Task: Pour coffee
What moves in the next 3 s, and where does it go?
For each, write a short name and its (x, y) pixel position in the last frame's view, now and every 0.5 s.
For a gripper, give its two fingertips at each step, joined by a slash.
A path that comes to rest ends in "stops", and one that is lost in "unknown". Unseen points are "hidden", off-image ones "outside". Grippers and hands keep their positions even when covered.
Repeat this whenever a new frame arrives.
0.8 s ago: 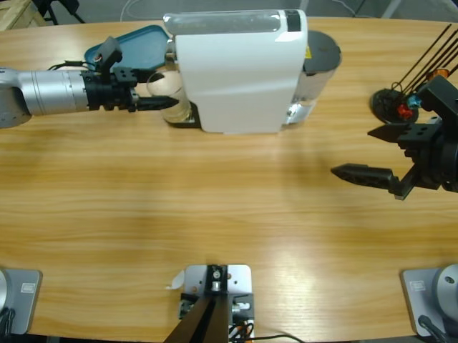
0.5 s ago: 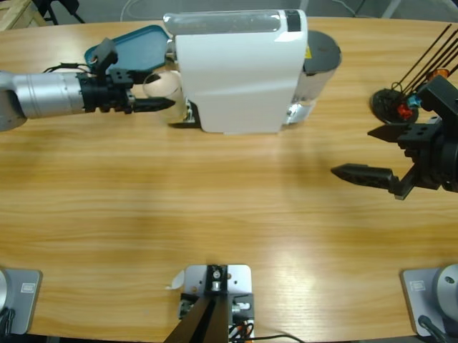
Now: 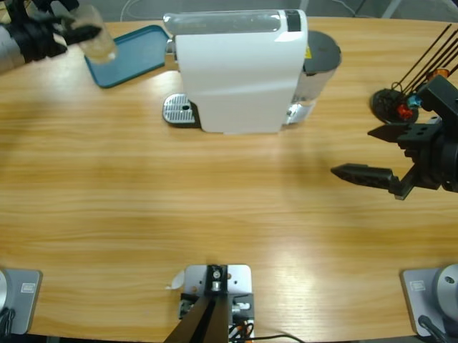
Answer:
clear glass cup: (93, 34) (104, 32) (113, 42) (117, 44) stops
robot's left gripper: (80, 30)/(80, 30) (94, 23)/(94, 23) (107, 34)/(107, 34) (106, 36)/(110, 37) (91, 44)/(123, 52) (37, 23)/(79, 33) (18, 116)/(36, 159)
robot's right gripper: (350, 171)/(384, 135) (349, 172)/(384, 135) (346, 173)/(380, 137) (346, 173)/(380, 137) (346, 173)/(380, 137) (350, 170)/(386, 134) (361, 164)/(398, 127)

